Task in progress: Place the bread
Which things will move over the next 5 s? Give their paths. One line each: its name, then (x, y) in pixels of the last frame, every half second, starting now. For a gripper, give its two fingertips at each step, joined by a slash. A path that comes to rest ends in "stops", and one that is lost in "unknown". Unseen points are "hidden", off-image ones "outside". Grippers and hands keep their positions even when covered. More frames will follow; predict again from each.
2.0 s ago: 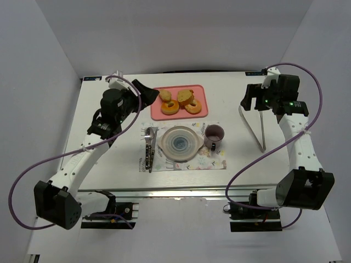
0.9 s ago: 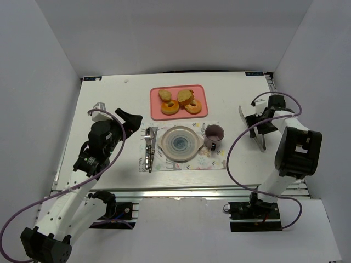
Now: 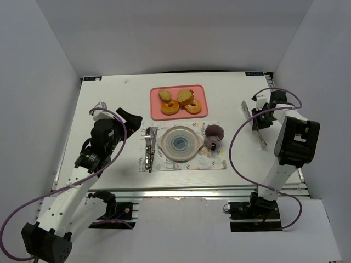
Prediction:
metal tongs: (254, 124) (225, 102) (208, 97) (205, 95) (202, 102) (203, 101) (206, 106) (204, 138) (203, 124) (212, 105) (213, 104)
large bread slice: (185, 97) (185, 97) (185, 97) (185, 97) (184, 97) (184, 94) (181, 100) (177, 140) (177, 146) stops
robot's right gripper: (253, 129)/(255, 129) (225, 102)/(230, 99) (206, 100)/(211, 100) (204, 98)/(210, 99) (200, 106)/(204, 107) (202, 104)/(204, 104) (205, 119)/(206, 118) (204, 147)/(209, 145) (203, 131)/(207, 129) (212, 106)/(217, 105) (213, 109)/(218, 107)

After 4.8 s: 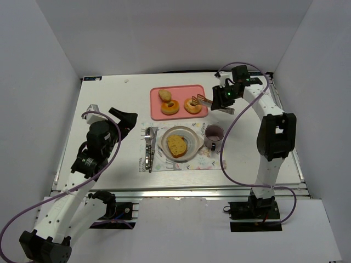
metal tongs: (212, 104) (213, 104) (213, 105) (212, 108) (209, 133) (207, 126) (203, 113) (198, 103) (193, 104) (195, 104) (201, 103)
pale bagel: (192, 106) (192, 106) (191, 107) (185, 109) (180, 135) (179, 139) stops
orange bagel: (170, 107) (170, 107) (170, 107) (170, 107) (170, 107) (170, 107) (170, 107) (170, 107) (170, 107) (172, 104) (175, 102)
robot's right gripper: (212, 109)/(217, 107) (213, 109)/(219, 107) (214, 109)/(216, 108) (212, 103)/(214, 103) (208, 139)/(210, 139) (208, 136)/(211, 133) (202, 113)/(205, 112) (197, 107)/(201, 107) (193, 108)/(199, 107) (192, 110)/(194, 110) (201, 103)/(202, 103)

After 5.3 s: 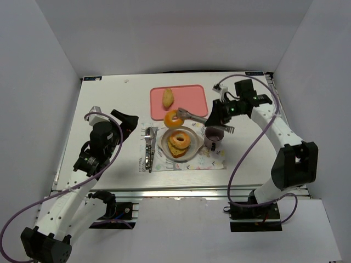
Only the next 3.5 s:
metal tongs: (205, 121) (209, 135) (209, 135) (215, 126) (237, 114) (254, 125) (254, 130) (256, 130)
orange bagel: (174, 119) (178, 136) stops
robot's right gripper: (205, 125)/(207, 124) (209, 139)/(212, 138) (208, 140)/(213, 137) (211, 131)/(215, 128) (243, 113)/(244, 113) (251, 130)/(259, 130) (253, 131)/(269, 128) (255, 101)/(272, 99)

